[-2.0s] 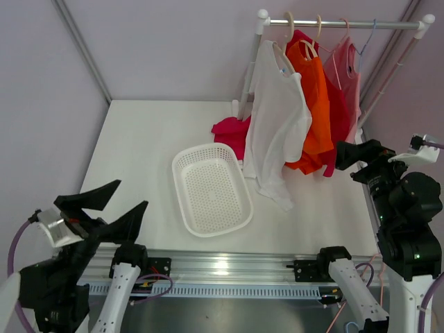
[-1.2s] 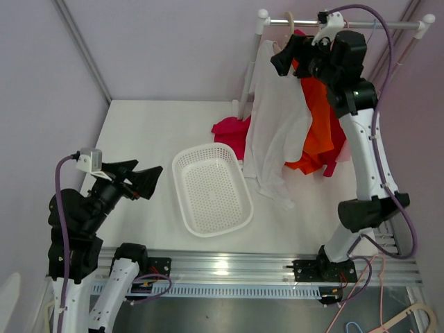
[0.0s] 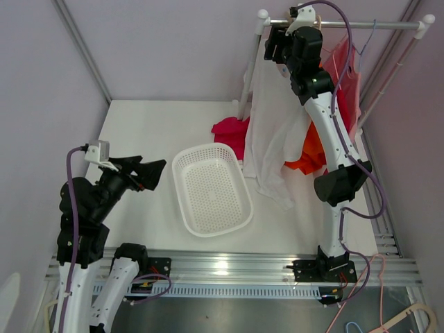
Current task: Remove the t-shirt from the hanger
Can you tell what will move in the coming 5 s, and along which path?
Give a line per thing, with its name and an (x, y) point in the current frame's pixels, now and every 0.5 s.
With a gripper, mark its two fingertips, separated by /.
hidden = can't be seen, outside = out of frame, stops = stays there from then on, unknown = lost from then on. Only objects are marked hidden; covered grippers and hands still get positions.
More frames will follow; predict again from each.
white t-shirt: (274, 125) (274, 125) (275, 124) (276, 123) (274, 116) (270, 123) (256, 198) (255, 201) (256, 200) (254, 199) (241, 200)
beige rounded hanger: (286, 61) (286, 61) (287, 60) (289, 60) (290, 53) (287, 67) (254, 172) (255, 162) (255, 154) (257, 151) (265, 140)
robot's left gripper: (142, 156)/(165, 159) (143, 156)/(165, 159) (142, 156)/(164, 160) (142, 157)/(165, 160) (143, 157)/(165, 160) (150, 156)/(172, 158) (193, 176)/(207, 201) (217, 193)/(232, 221) (225, 190)/(239, 220) (243, 202)/(243, 202) (225, 237)/(225, 237)
robot's right gripper: (267, 43)/(285, 43) (280, 43)/(290, 43) (285, 40)/(291, 40) (283, 44)/(289, 44) (284, 41)/(284, 41) (296, 41)/(296, 41) (274, 118)/(274, 118) (284, 114)/(284, 114) (276, 110)/(277, 111) (274, 109)/(275, 109) (291, 98)/(291, 98)

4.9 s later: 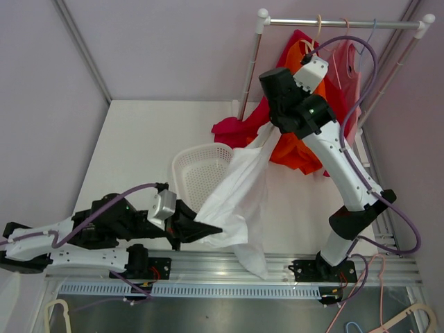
white t-shirt: (240, 200) (248, 200) (228, 145) (210, 143) (199, 132) (218, 184) (219, 187) stops
beige rounded hanger: (265, 139) (268, 147) (292, 166) (290, 149) (289, 126) (283, 94) (276, 69) (272, 68) (277, 67) stops
robot's left gripper: (224, 230)/(224, 230) (241, 230)/(241, 230) (212, 96)/(212, 96) (214, 70)/(214, 70) (185, 70)/(185, 70) (218, 162)/(218, 162) (212, 194)/(229, 188) (217, 168)/(236, 169) (219, 168)/(239, 174) (224, 167)/(246, 177) (224, 162)/(246, 173)
robot's right gripper: (290, 98)/(290, 98) (274, 110)/(274, 110) (294, 136)/(295, 136) (286, 121)/(287, 121) (293, 91)/(294, 92) (284, 63)/(285, 63) (276, 39)/(276, 39) (268, 42)/(270, 43) (289, 41)/(311, 43) (315, 41)/(334, 46) (309, 46)/(319, 48)

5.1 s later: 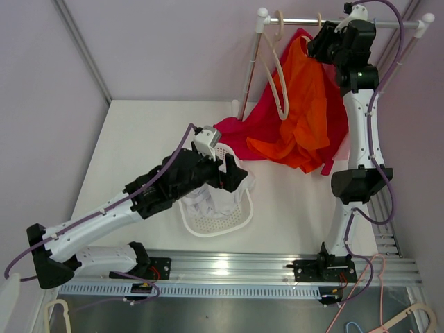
orange t-shirt: (300, 114) (302, 106) (300, 106) (295, 120) (285, 158) (282, 161) (281, 167) (284, 189) (274, 174) (237, 159) (176, 139)
beige rounded hanger: (275, 68) (271, 67) (273, 67) (273, 67) (273, 67) (267, 67) (261, 66) stops
cream flat hanger: (311, 63) (309, 58) (307, 58) (306, 74) (301, 128) (300, 135) (300, 133) (305, 135) (305, 142) (315, 144) (306, 99)
robot's left gripper: (223, 162)/(246, 172) (223, 161)/(246, 172) (221, 160)/(244, 171) (220, 156)/(242, 170) (258, 188)/(273, 218) (284, 199)/(291, 212) (281, 230)/(281, 230) (275, 279)/(275, 279) (248, 221)/(248, 221) (198, 108)/(198, 108) (145, 24)/(145, 24)
robot's right gripper: (308, 45)/(319, 47) (311, 43)/(313, 43) (307, 44)/(309, 44) (320, 42)/(322, 42) (304, 107)/(306, 108) (300, 117)/(302, 118) (306, 107)/(307, 108) (313, 101)/(314, 101) (303, 113)/(303, 114) (321, 114)/(321, 114) (303, 67)/(303, 67)

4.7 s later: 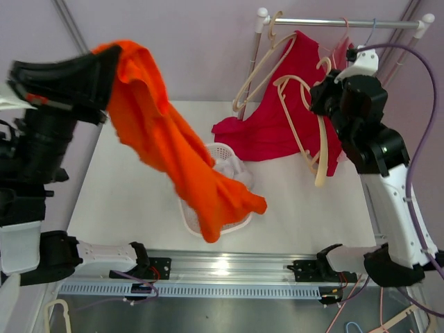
orange t-shirt: (175, 142) (177, 136) (206, 122) (217, 168) (219, 186) (218, 190) stops
crimson t-shirt: (294, 116) (294, 116) (294, 116) (294, 116) (294, 116) (294, 116) (294, 116) (294, 116) (289, 116) (289, 124) (286, 158)
cream flat hanger: (307, 119) (304, 80) (299, 65) (293, 64) (298, 73) (298, 68) stops
pink wire hanger: (334, 59) hidden hidden (334, 59) (337, 62) (334, 59) (334, 59) (334, 59) (339, 55) (342, 68) (341, 107)
robot's left gripper: (123, 44)/(123, 44) (201, 37)/(201, 37) (177, 31)/(177, 31) (219, 122)/(219, 122) (214, 165)/(214, 165) (214, 187)/(220, 185) (190, 156)/(211, 152) (177, 163)/(198, 163) (179, 165)/(200, 167) (175, 159)/(195, 170) (243, 193)/(257, 224)
robot's right gripper: (314, 88)/(314, 88) (305, 50)/(305, 50) (308, 35)/(308, 35) (296, 39)/(297, 39) (297, 46)/(299, 47) (331, 48)/(342, 50) (333, 51)/(346, 54) (327, 46)/(336, 48) (333, 46)/(333, 46) (351, 35)/(351, 35) (343, 103)/(343, 103)

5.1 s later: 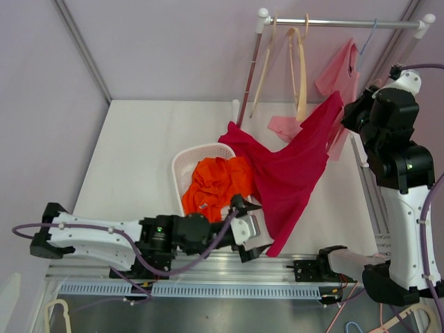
white t-shirt: (217, 187) (217, 187) (217, 187) (217, 187) (217, 187) (217, 187) (220, 187) (221, 187) (221, 187) (225, 187) (228, 187)
crimson t-shirt: (284, 171) (284, 171) (282, 169) (279, 195) (282, 194) (261, 174) (214, 158) (204, 160) (209, 187) (214, 197) (216, 195)
cream flat hanger: (299, 68) (297, 68) (294, 67) (292, 67) (293, 66) (291, 65) (290, 64) (290, 64) (291, 66) (297, 68) (299, 68)
pink wire hanger: (341, 119) (336, 126) (334, 126) (319, 134) (311, 149) (328, 149) (329, 107) (332, 83) (326, 68) (320, 64) (317, 66)
robot's left gripper: (262, 207)/(273, 241) (286, 210)/(301, 242) (292, 207)/(292, 207) (283, 247)/(283, 247) (288, 221)/(288, 221) (250, 148)/(250, 148) (183, 61)/(183, 61) (219, 72)/(219, 72) (197, 147)/(197, 147) (217, 188)/(217, 188) (213, 186)/(234, 183)
robot's right gripper: (348, 106)/(348, 106) (341, 114)/(341, 114) (339, 115)/(339, 115) (316, 113)/(317, 113) (308, 118)/(308, 118) (333, 108)/(334, 108) (336, 76)/(336, 76) (349, 35)/(349, 35) (333, 33)/(333, 33) (328, 29)/(328, 29) (317, 40)/(317, 40)

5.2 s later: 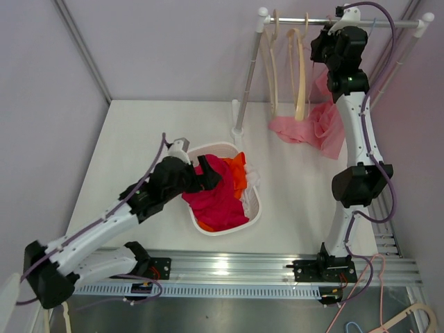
light pink t-shirt: (329, 108) (329, 108) (329, 108) (329, 108) (328, 108) (327, 106) (329, 101) (325, 128) (323, 156) (323, 178) (321, 177)
pink wire hanger: (316, 67) (320, 68) (321, 67) (321, 65) (322, 65) (323, 66) (323, 67) (324, 64) stops
blue wire hanger: (361, 57) hidden (361, 57) (361, 57) hidden hidden hidden (363, 103) (365, 122) (367, 149) (364, 148)
robot's left gripper: (199, 179)/(220, 177) (182, 174)/(204, 173) (178, 174)/(201, 173) (172, 173)/(195, 174) (174, 175)/(198, 176) (172, 174)/(196, 174) (172, 174)/(195, 175) (205, 185)/(226, 200) (271, 216)/(285, 249) (313, 219)/(328, 252) (317, 241)/(317, 241)
robot's right gripper: (313, 43)/(313, 43) (308, 40)/(328, 43) (353, 33)/(383, 42) (357, 45)/(382, 55) (352, 53)/(370, 59) (356, 58)/(356, 58) (365, 45)/(365, 45) (367, 77)/(367, 77) (366, 124)/(366, 124) (367, 138)/(367, 138) (362, 140)/(362, 140)

